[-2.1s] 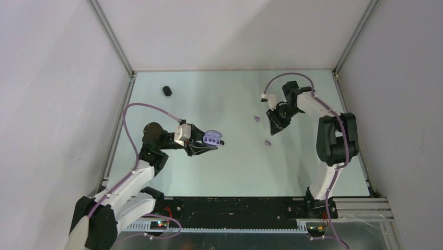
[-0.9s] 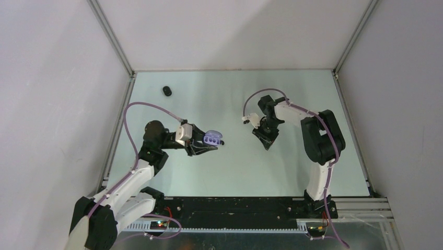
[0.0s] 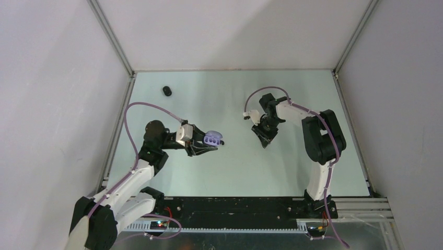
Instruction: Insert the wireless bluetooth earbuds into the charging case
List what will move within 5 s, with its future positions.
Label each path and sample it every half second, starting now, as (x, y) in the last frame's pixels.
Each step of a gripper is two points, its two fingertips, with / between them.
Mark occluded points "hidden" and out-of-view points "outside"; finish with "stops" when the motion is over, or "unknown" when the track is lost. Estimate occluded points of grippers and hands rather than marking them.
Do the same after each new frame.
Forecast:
robot's right gripper: (264, 147)/(266, 144) (263, 144)/(265, 142) (260, 140)/(262, 139) (273, 138)/(277, 138) (276, 135)/(279, 136) (271, 136)/(273, 135) (270, 136)/(273, 136) (269, 137)/(272, 138) (269, 138)/(271, 138) (267, 138)/(269, 138) (266, 127)/(269, 127)

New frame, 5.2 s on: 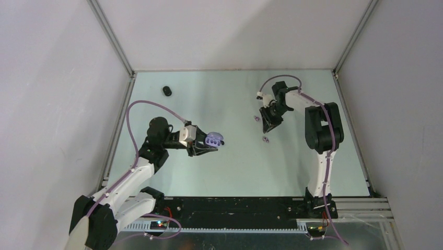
purple earbud: (265, 140) (265, 140) (265, 140) (265, 140) (265, 142) (264, 144) (264, 144) (264, 144) (263, 145) (261, 147) (259, 148)
robot's right gripper: (265, 132)/(267, 131) (266, 135)/(268, 134) (265, 136)/(268, 135) (264, 137)/(267, 136) (264, 140)/(266, 139) (266, 143)/(266, 142) (264, 140)/(266, 139) (268, 140)/(269, 140) (267, 144)/(268, 144) (263, 149)/(264, 148) (264, 149)/(266, 148)

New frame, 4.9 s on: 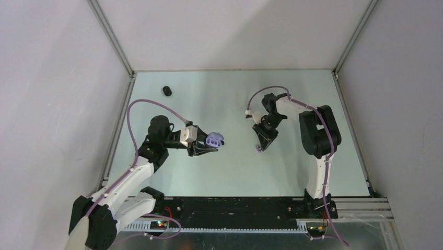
purple earbud: (259, 148) (258, 148) (258, 148) (257, 148) (256, 149) (254, 148) (255, 135) (252, 113) (234, 119) (220, 130) (217, 135)
robot's right gripper: (263, 150)/(264, 149) (264, 146)/(266, 145) (262, 146)/(264, 145) (259, 147)/(262, 146) (257, 149)/(259, 148) (256, 148)/(256, 147) (258, 135)/(258, 135) (256, 110)/(256, 110) (236, 120)/(236, 120) (225, 134)/(225, 133) (220, 138)/(220, 138)

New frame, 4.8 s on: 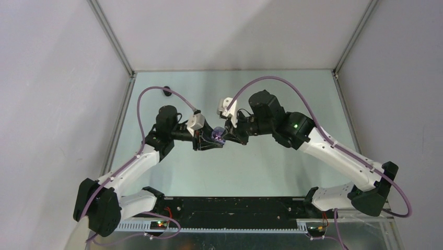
robot's right gripper: (221, 137)/(221, 137) (220, 136)/(220, 135) (219, 136)/(219, 135) (219, 136)/(219, 136) (220, 135)/(220, 135) (221, 135)/(221, 135) (218, 138)/(219, 137) (227, 137)/(228, 129) (254, 101)/(258, 99) (263, 106)/(265, 106) (263, 118)/(265, 118)

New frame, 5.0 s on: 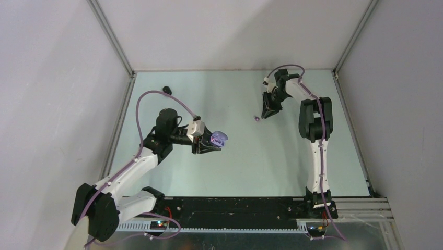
robot's right gripper: (263, 117)/(265, 117) (260, 118)/(263, 118) (257, 119)/(259, 119) (254, 119)/(256, 120) (253, 120)/(253, 120) (255, 118)/(256, 118) (246, 126)/(247, 126) (249, 127)/(251, 127) (258, 122)/(259, 122) (245, 127)/(245, 127) (244, 125)/(244, 125)

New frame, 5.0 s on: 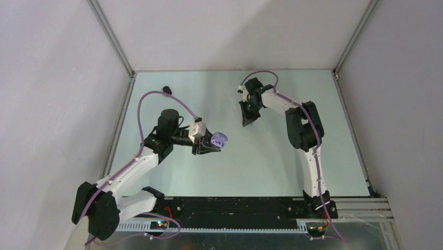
purple earbud: (251, 122) (253, 122) hidden hidden hidden (264, 118) stops
robot's right gripper: (244, 125)/(244, 125) (250, 123)/(250, 123) (258, 122)/(258, 122) (264, 124)/(264, 124) (254, 121)/(254, 121) (256, 112)/(256, 112) (261, 113)/(261, 113) (261, 116)/(261, 116) (261, 118)/(261, 118) (259, 120)/(259, 120) (265, 107)/(267, 107)

